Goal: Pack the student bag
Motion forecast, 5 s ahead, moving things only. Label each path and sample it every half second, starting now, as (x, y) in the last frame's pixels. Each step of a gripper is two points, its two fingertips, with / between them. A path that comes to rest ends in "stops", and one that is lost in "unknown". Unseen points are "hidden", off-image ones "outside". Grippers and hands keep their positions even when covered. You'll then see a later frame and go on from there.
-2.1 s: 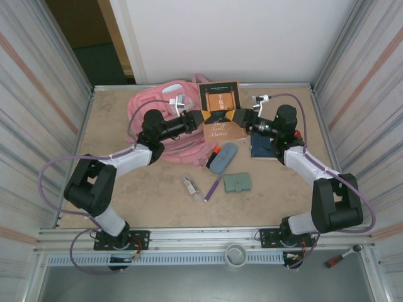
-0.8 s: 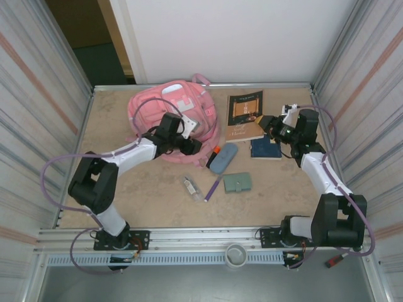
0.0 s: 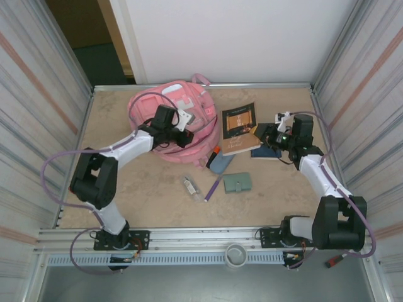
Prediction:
pink backpack: (174, 121) (173, 122) (181, 131) (178, 130) (176, 129) stops
orange and black book: (240, 129) (212, 149) (191, 135) hidden hidden hidden hidden hidden hidden hidden hidden
dark blue book: (266, 141) (266, 141) (266, 141) (266, 141) (266, 141) (266, 141) (266, 141) (264, 141) (260, 139) (258, 136) (258, 135)
robot's left gripper: (193, 137)/(193, 137) (190, 122)/(191, 122) (190, 110)/(190, 110) (186, 106)/(186, 106) (180, 101)/(181, 101) (197, 120)/(210, 125) (244, 141)/(254, 142) (249, 142)/(258, 142) (244, 138)/(253, 138) stops
robot's right gripper: (251, 131)/(252, 132) (224, 148)/(225, 149) (200, 131)/(201, 133) (187, 121)/(190, 124) (211, 121)/(219, 126) (266, 137)/(280, 143) (271, 139)/(283, 146) (268, 140)/(278, 147) (265, 143)/(269, 148) (262, 138)/(265, 141) (265, 135)/(269, 138)

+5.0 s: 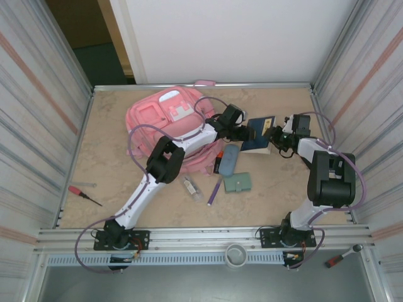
dark blue book: (258, 135) (252, 121) (246, 107) (237, 102) (226, 103) (229, 106) (241, 108) (249, 112) (243, 123) (224, 140) (189, 141)
robot's left gripper: (244, 138)/(253, 137) (243, 137)/(253, 137) (228, 116)/(239, 114) (226, 103)/(229, 102) (217, 102)/(217, 102) (214, 106)/(214, 106) (193, 118)/(199, 117) (200, 149)/(207, 155) (201, 150)/(201, 151) (186, 119)/(187, 119) (183, 109)/(183, 109)
robot's right gripper: (265, 135)/(269, 138) (268, 136)/(269, 137) (266, 116)/(267, 117) (244, 106)/(245, 106) (243, 105)/(250, 107) (222, 114)/(225, 115) (239, 114)/(239, 114) (255, 121)/(256, 122) (254, 125)/(255, 126) (229, 147)/(230, 148) (195, 142)/(196, 143)

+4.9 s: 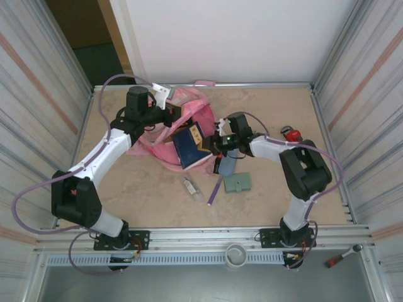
pink backpack: (176, 130) (176, 129) (177, 125) (178, 122) (179, 118) (178, 118) (180, 116) (180, 115) (182, 115) (185, 115) (188, 115)
dark blue book: (191, 146) (178, 123) hidden hidden hidden hidden hidden hidden hidden hidden hidden
robot's left gripper: (183, 109)/(183, 109) (182, 107)/(183, 107) (182, 104)/(183, 104) (197, 93)/(198, 93) (210, 109)/(222, 112) (142, 142)/(153, 136) (150, 144)/(158, 139) (163, 143)/(164, 142) (169, 134)/(169, 134) stops
robot's right gripper: (199, 147)/(200, 148) (184, 122)/(185, 123) (203, 119)/(211, 123) (220, 134)/(227, 136) (234, 136)/(242, 138) (199, 145)/(206, 145) (209, 138)/(215, 139) (210, 138)/(217, 138) (190, 148)/(197, 144) (178, 162)/(183, 157) (178, 151)/(184, 146)

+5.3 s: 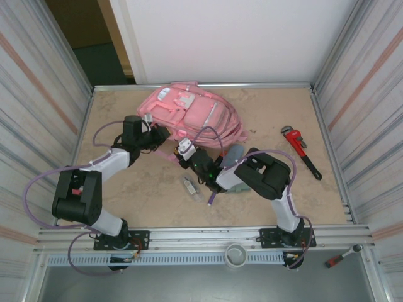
pink backpack: (190, 115) (190, 115) (190, 115) (191, 115) (191, 116) (191, 116) (191, 116) (191, 116) (191, 117) (187, 118) (182, 120)
robot's left gripper: (171, 133)/(172, 133) (173, 132)/(173, 132) (172, 134)/(173, 133) (174, 134)/(174, 133) (173, 132)/(174, 132) (173, 133)/(173, 132) (173, 134)/(174, 133) (174, 134)/(174, 133) (173, 137)/(173, 136) (163, 136)/(163, 136) (155, 140)/(155, 140)
robot's right gripper: (177, 146)/(183, 142) (178, 142)/(184, 138) (181, 141)/(181, 141) (179, 146)/(184, 144) (184, 146)/(190, 143) (183, 142)/(189, 138) (179, 141)/(184, 138) (181, 139)/(182, 138) (187, 145)/(187, 145) (197, 148)/(198, 147) (220, 150)/(221, 149)

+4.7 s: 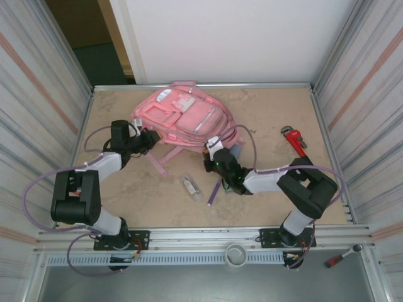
pink backpack: (185, 118) (179, 121) (178, 122) (177, 123) (175, 125) (175, 126) (175, 128) (174, 129) stops
robot's left gripper: (161, 137)/(161, 136) (151, 145)/(155, 140) (152, 131)/(167, 133) (193, 147)/(198, 156) (191, 150)/(191, 150) (180, 147)/(184, 153) (197, 141)/(201, 153) (202, 150)/(204, 155) (199, 155)/(200, 156) (188, 154)/(188, 155) (183, 151)/(183, 152)
robot's right gripper: (206, 149)/(207, 149) (215, 153)/(216, 153) (205, 151)/(205, 151) (205, 152)/(205, 152) (214, 148)/(215, 148) (222, 141)/(222, 141) (211, 149)/(212, 149) (212, 152)/(212, 151) (218, 150)/(218, 150) (216, 139)/(216, 139) (214, 134)/(214, 134)

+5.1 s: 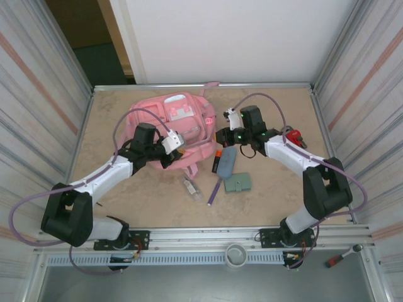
pink backpack: (171, 130) (173, 130) (176, 127) (176, 126) (175, 124) (177, 121) (178, 122) (177, 124) (178, 126) stops
robot's left gripper: (183, 151)/(183, 151) (183, 150)/(183, 151) (174, 146)/(175, 147) (170, 143)/(170, 144) (174, 144)/(174, 144) (198, 144)/(198, 144) (197, 150)/(198, 151) (188, 148)/(193, 154) (163, 140)/(175, 142) (161, 145)/(176, 146) (163, 148)/(174, 146)
robot's right gripper: (216, 136)/(216, 136) (219, 137)/(219, 137) (226, 127)/(226, 127) (228, 119)/(228, 119) (226, 113)/(228, 113) (239, 120)/(248, 120) (240, 133)/(251, 133) (212, 133)/(221, 132) (201, 143)/(206, 142) (204, 151)/(209, 149) (203, 151)/(208, 149)

